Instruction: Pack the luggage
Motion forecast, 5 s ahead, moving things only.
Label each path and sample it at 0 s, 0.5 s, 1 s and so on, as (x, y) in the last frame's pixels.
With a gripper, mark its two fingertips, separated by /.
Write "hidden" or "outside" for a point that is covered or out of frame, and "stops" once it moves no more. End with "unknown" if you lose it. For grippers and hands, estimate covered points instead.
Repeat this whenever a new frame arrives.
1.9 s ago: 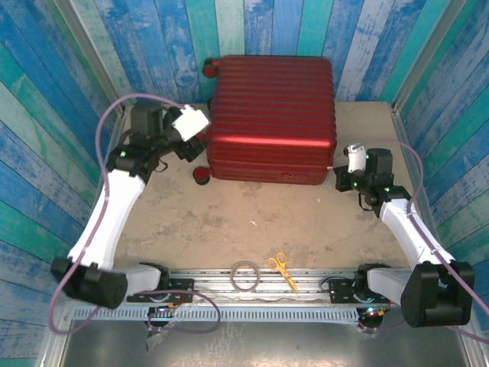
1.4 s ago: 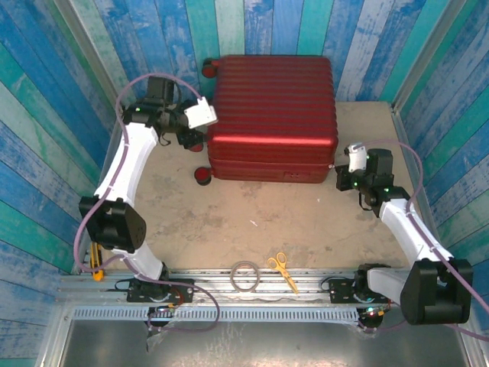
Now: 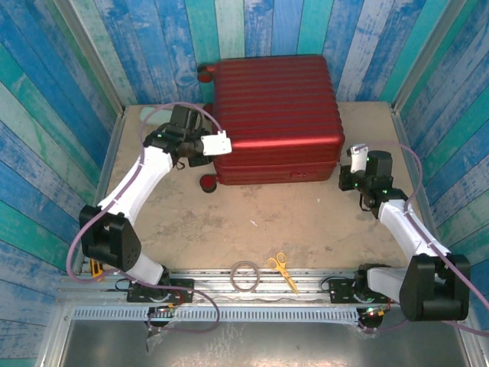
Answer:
red hard-shell suitcase: (275, 119) (274, 120) (273, 122) (273, 121) (274, 121) (274, 121) (273, 121) (271, 121) (259, 122) (229, 130) (200, 138)
robot's left gripper: (213, 145)/(215, 158) (216, 153)/(219, 164) (217, 154)/(220, 164) (224, 157)/(226, 167) (224, 157)/(226, 167) (224, 158)/(227, 168) (225, 159)/(228, 168) (187, 145)/(210, 163) (155, 122)/(182, 119) (158, 91)/(184, 90) (213, 86)/(237, 92)
robot's right gripper: (343, 168)/(343, 168) (343, 165)/(343, 165) (331, 171)/(331, 171) (345, 159)/(345, 159) (345, 155)/(345, 155) (344, 140)/(344, 140) (338, 132)/(340, 132) (343, 96)/(349, 96) (320, 117)/(325, 115) (285, 149)/(289, 145) (269, 181)/(277, 172)

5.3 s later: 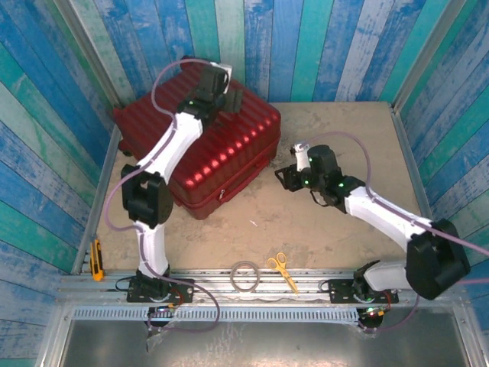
red hard-shell suitcase: (200, 138) (200, 138) (200, 138) (200, 138) (200, 138) (198, 137) (192, 135) (190, 134) (190, 134) (190, 134) (204, 139)
robot's left gripper: (210, 90)/(236, 95) (139, 134)/(168, 124) (140, 153)/(167, 140) (149, 153)/(175, 141) (141, 153)/(167, 140) (137, 160)/(162, 145) (134, 179)/(153, 159) (147, 169)/(164, 150) (119, 112)/(148, 98) (92, 87)/(115, 76) (110, 101)/(130, 93)
robot's right gripper: (276, 173)/(289, 168) (254, 179)/(265, 183) (253, 175)/(255, 177) (285, 195)/(286, 195) (260, 173)/(270, 177) (245, 170)/(254, 174) (249, 168)/(254, 170) (293, 193)/(295, 194) (276, 175)/(289, 178) (271, 184)/(285, 186) (268, 185)/(281, 185)

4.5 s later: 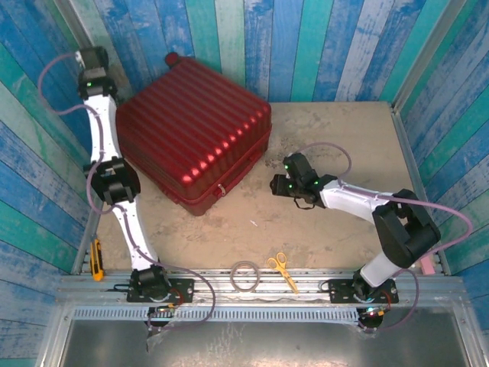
red hard-shell suitcase: (190, 134) (204, 139) (218, 144) (229, 151) stops
robot's left gripper: (92, 86)/(115, 74) (110, 101)/(130, 93) (144, 108)/(162, 103) (146, 122)/(166, 117) (142, 100)/(166, 94) (170, 113)/(193, 110) (180, 121)/(203, 118) (183, 121)/(206, 119) (184, 121)/(207, 119) (186, 121)/(208, 120) (189, 118)/(212, 117)
robot's right gripper: (272, 184)/(285, 186) (268, 185)/(282, 185) (261, 198)/(273, 188) (267, 205)/(279, 193) (280, 212)/(294, 198) (271, 221)/(280, 208) (269, 217)/(277, 206) (268, 212)/(272, 207) (270, 207)/(270, 207) (272, 205)/(272, 205) (284, 194)/(284, 194)

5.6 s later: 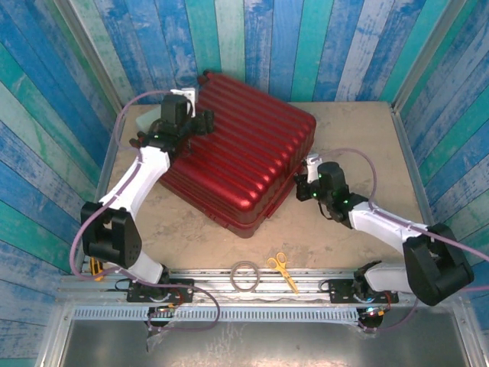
red hard-shell suitcase: (230, 153) (230, 153) (230, 150) (229, 149) (227, 147) (225, 144) (234, 142) (244, 139) (250, 137) stops
robot's left gripper: (191, 117)/(213, 116) (191, 117)/(214, 116) (191, 116)/(214, 116) (189, 118)/(213, 118) (180, 143)/(207, 144) (160, 169)/(182, 151) (166, 147)/(185, 129) (179, 125)/(203, 113) (209, 138)/(234, 145) (299, 209)/(317, 233) (281, 186)/(301, 205)
robot's right gripper: (297, 178)/(297, 178) (306, 163)/(306, 163) (307, 151)/(307, 151) (307, 150)/(318, 149) (294, 168)/(303, 172) (292, 166)/(293, 166) (299, 178)/(300, 178) (281, 191)/(291, 194) (334, 173)/(357, 178) (353, 166)/(375, 174) (353, 169)/(374, 176)

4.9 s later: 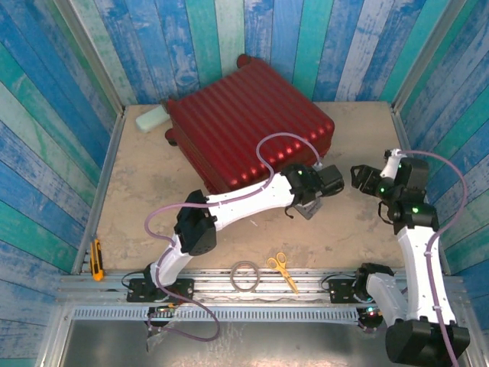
red hard-shell suitcase: (250, 137) (250, 137) (250, 137) (250, 137) (247, 138) (244, 139) (241, 140) (240, 140) stops
robot's left gripper: (286, 186)/(306, 206) (279, 190)/(297, 208) (282, 189)/(299, 205) (284, 193)/(290, 198) (283, 196)/(285, 198) (282, 197)/(283, 199) (278, 197)/(280, 199) (278, 196)/(279, 198) (278, 196)/(280, 198) (278, 201)/(279, 203) (279, 209)/(280, 211)
robot's right gripper: (353, 169)/(375, 176) (353, 170)/(374, 177) (352, 171)/(373, 178) (346, 174)/(365, 178) (317, 183)/(334, 182) (307, 174)/(322, 169) (308, 168)/(314, 165) (310, 166)/(310, 166) (320, 158)/(320, 158) (320, 151)/(320, 151) (313, 147)/(313, 147)

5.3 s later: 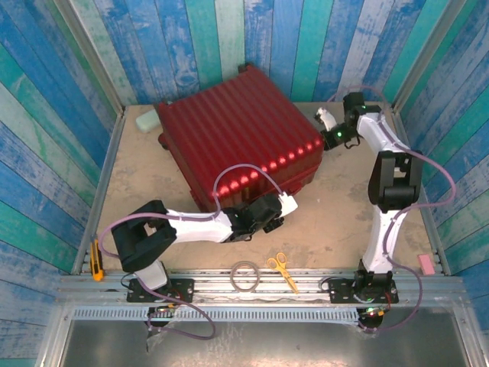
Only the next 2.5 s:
red hard-shell suitcase: (240, 144) (243, 150) (245, 155) stops
robot's left gripper: (279, 209)/(280, 211) (280, 209)/(287, 229) (139, 151)/(169, 140) (132, 192)/(155, 178) (142, 169)/(167, 162) (146, 167)/(170, 161)
robot's right gripper: (312, 146)/(315, 145) (344, 127)/(363, 128) (346, 144)/(372, 146) (328, 162)/(353, 159) (327, 165)/(354, 162) (329, 165)/(356, 162)

